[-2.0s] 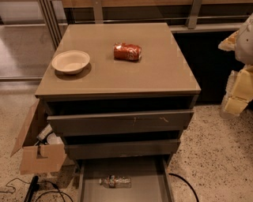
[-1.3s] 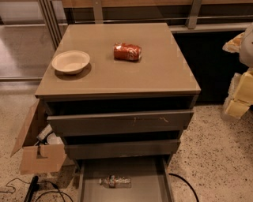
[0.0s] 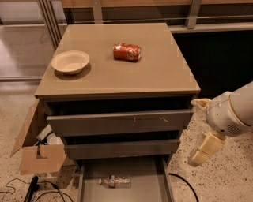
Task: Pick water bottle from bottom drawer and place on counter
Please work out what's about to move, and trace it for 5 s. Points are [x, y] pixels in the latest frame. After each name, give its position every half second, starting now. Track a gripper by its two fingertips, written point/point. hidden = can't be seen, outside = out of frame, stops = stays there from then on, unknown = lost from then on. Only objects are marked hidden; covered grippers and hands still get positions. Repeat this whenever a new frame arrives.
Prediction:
robot gripper: [191, 103]/[192, 164] [184, 107]/[182, 165] [173, 119]/[169, 169] [168, 128]/[163, 174] [162, 138]/[159, 182] [154, 140]/[152, 180] [152, 143]/[147, 181] [151, 150]/[146, 188] [151, 158]/[145, 194] [144, 163]/[139, 198] [137, 168]/[133, 200]

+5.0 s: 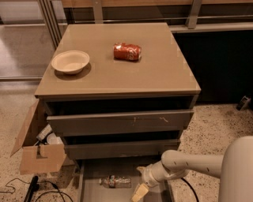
robot gripper: [137, 168]/[133, 200] [136, 162]/[131, 198] [136, 161]/[130, 197] [135, 162]/[128, 198] [134, 165]/[125, 200] [134, 169]/[122, 200] [133, 170]/[120, 200] [130, 167]/[122, 199] [128, 165]/[123, 195] [127, 165]/[122, 196] [127, 165]/[122, 197]

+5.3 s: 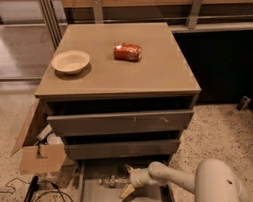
clear plastic water bottle: [116, 182] [116, 182] [116, 182] [116, 182] [115, 183] [115, 183] [115, 183] [118, 180] [121, 176] [124, 175] [128, 174]
robot gripper: [126, 165]/[121, 198] [125, 166]/[121, 198] [125, 168]/[121, 199] [123, 171]/[120, 196] [122, 174]/[120, 193] [121, 177]/[119, 191] [121, 177]/[119, 191] [124, 174]/[122, 187] [127, 171]/[125, 184] [130, 169]/[129, 183] [134, 168]/[134, 182]

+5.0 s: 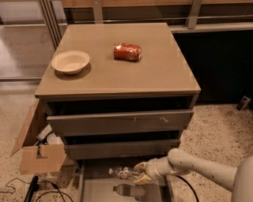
clear plastic water bottle: [128, 174] [132, 170] [137, 166] [141, 164] [145, 158] [151, 139] [152, 124] [151, 114] [150, 95] [149, 80] [149, 70]
robot gripper: [134, 168]/[134, 182] [139, 164]/[138, 178] [143, 159]/[143, 174] [147, 157]/[148, 173] [152, 148]/[153, 168] [158, 126]/[160, 151] [159, 111]/[160, 136] [157, 100]/[159, 125] [158, 82]/[158, 107] [157, 66]/[158, 90] [157, 58]/[157, 80]

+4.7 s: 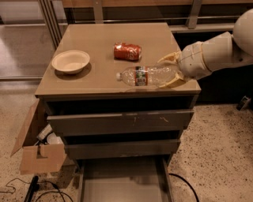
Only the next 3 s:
clear plastic water bottle: [149, 76] [149, 70] [150, 69] [150, 69] [151, 69] [151, 68] [151, 67]
robot gripper: [157, 63]/[157, 86] [157, 58]/[157, 79] [158, 58]/[155, 77] [158, 59]/[156, 78] [158, 59]/[157, 78] [160, 55]/[157, 80] [165, 44]/[159, 86]

